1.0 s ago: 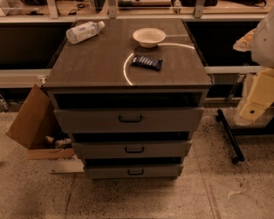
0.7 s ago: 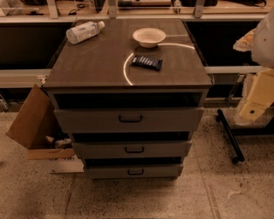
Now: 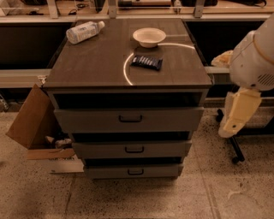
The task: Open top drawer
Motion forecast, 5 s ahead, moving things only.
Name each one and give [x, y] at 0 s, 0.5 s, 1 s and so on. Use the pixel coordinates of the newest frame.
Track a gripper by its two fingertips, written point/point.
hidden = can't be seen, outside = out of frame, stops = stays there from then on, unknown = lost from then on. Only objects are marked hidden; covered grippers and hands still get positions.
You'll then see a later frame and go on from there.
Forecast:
robot gripper with yellow fingers: [212, 63]/[223, 135] [193, 82]/[209, 148] [188, 89]/[205, 152] [182, 90]/[200, 153] [170, 99]/[189, 156] [162, 107]/[180, 156] [162, 106]/[179, 153] [162, 105]/[178, 150] [164, 103]/[177, 147] [163, 105]/[174, 143] [167, 111]/[170, 136]

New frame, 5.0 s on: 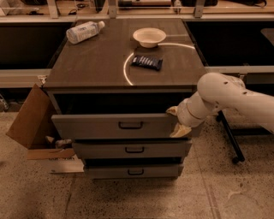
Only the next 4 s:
gray drawer with black handle: [129, 120] [129, 124] [129, 127] [129, 128] [129, 128] [129, 129] [129, 132] [129, 135] [129, 139]
robot gripper with yellow fingers: [167, 111]/[170, 136] [170, 117]/[174, 141] [173, 124]/[179, 145] [173, 113]/[188, 156] [170, 113]/[191, 161] [171, 124]/[185, 159] [173, 131]/[182, 158] [175, 137]/[182, 157] [178, 142]/[182, 156]

